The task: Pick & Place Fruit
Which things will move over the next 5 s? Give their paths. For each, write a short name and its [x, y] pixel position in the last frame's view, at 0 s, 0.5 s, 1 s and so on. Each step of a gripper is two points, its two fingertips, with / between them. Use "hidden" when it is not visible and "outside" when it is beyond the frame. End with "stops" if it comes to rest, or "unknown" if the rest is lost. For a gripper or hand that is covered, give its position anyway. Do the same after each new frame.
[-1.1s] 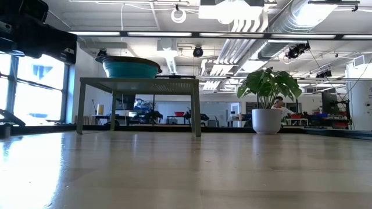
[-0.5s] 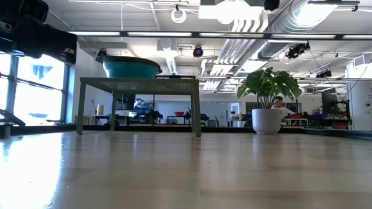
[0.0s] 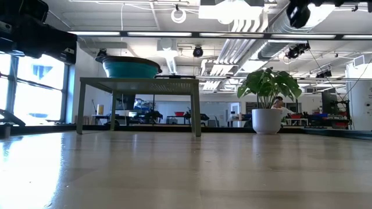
robot's right gripper: outside [291, 0]/[291, 0] [298, 13]/[298, 13] [302, 22]/[302, 22] [308, 24]/[308, 24] [301, 34]/[301, 34] [301, 46]/[301, 46] stops

